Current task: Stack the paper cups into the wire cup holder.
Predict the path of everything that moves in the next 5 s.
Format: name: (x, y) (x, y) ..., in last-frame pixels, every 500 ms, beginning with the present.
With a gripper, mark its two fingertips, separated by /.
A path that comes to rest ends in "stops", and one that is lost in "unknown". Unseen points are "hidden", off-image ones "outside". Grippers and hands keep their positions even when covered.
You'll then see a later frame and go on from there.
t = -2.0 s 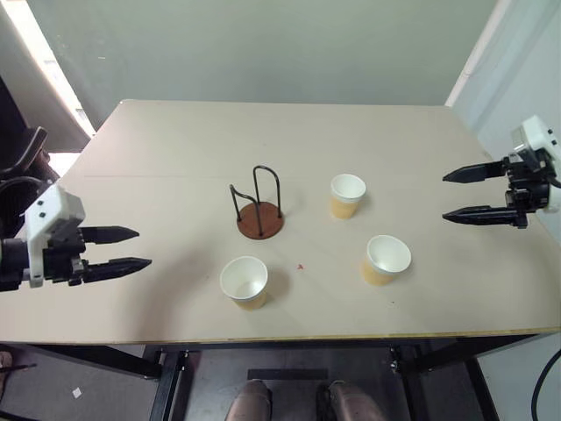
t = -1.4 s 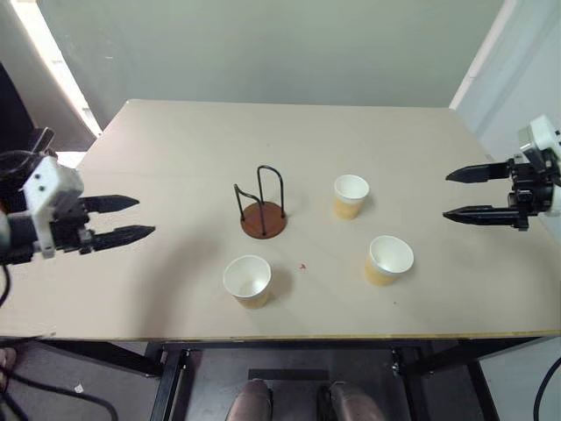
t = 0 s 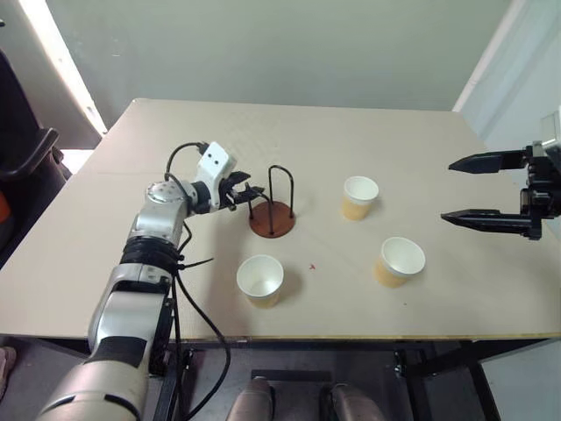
wire cup holder with wooden base: (271, 206) (298, 228) (334, 256) (332, 272) (331, 272) (327, 273) (323, 271) (315, 270) stops
paper cup with tan sleeve: (400, 261) (401, 262) (402, 262) (404, 262) (403, 262) (398, 261) (396, 261) (394, 160) (354, 203) (328, 236) (323, 247)
paper cup with tan sleeve: (359, 197) (359, 197) (359, 197) (361, 198) (360, 198) (355, 197) (352, 196) (340, 194) stops
paper cup with tan sleeve: (260, 281) (261, 282) (262, 284) (265, 284) (263, 287) (259, 289) (255, 289) (244, 291) stops
left gripper: (251, 175)/(265, 189) (292, 196)/(296, 203) (337, 221)/(337, 225) (327, 246)/(326, 261) (320, 238)/(322, 270) (281, 212)/(282, 248) (219, 210)/(224, 251) (199, 195)/(209, 234) (206, 200)/(217, 239) (210, 201)/(222, 239) (215, 196)/(229, 232)
right gripper: (448, 168)/(440, 216) (444, 183)/(438, 232) (436, 200)/(434, 249) (409, 233)/(413, 283) (413, 246)/(415, 291) (394, 260)/(400, 298) (400, 266)/(397, 275) (408, 166)/(401, 178) (369, 209)/(365, 221) (342, 232)/(345, 247) (340, 207)/(341, 229)

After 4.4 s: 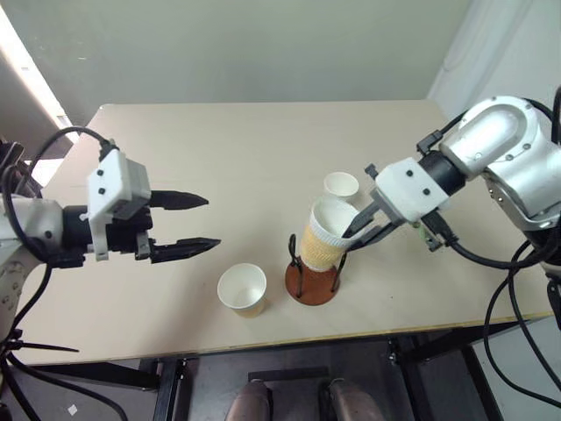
paper cup with tan sleeve: (330, 233) (324, 245) (318, 257) (316, 261) stops
paper cup with tan sleeve: (340, 194) (339, 193) (339, 193) (338, 191) (338, 186) (331, 156) (316, 209) (316, 228) (310, 247) (311, 252) (312, 252)
left gripper: (209, 202)/(221, 240) (214, 197)/(228, 234) (220, 193)/(235, 227) (213, 195)/(229, 229) (204, 195)/(222, 231) (214, 197)/(230, 233) (218, 208)/(230, 248) (216, 212)/(228, 252) (216, 206)/(227, 246) (226, 217)/(232, 249) (236, 238)/(240, 257)
right gripper: (343, 237)/(346, 250) (340, 212)/(342, 233) (338, 186)/(337, 216) (336, 182)/(334, 209) (336, 186)/(333, 197) (355, 151)/(345, 172) (326, 212)/(323, 225) (322, 234)/(322, 245) (313, 223)/(335, 254) (319, 200)/(343, 245) (328, 198)/(346, 245)

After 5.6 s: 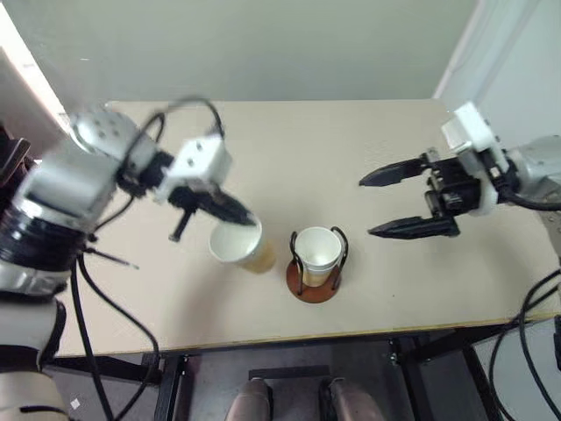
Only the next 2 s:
paper cup with tan sleeve: (243, 244) (308, 196) (316, 231) (332, 245) (322, 247)
left gripper: (252, 216)/(255, 225) (317, 160)/(321, 175) (330, 201)/(330, 213) (348, 210)/(337, 225) (298, 186)/(288, 211)
right gripper: (359, 183)/(367, 232) (402, 170)/(405, 215) (409, 175)/(408, 218) (408, 181)/(408, 225) (401, 191)/(403, 232)

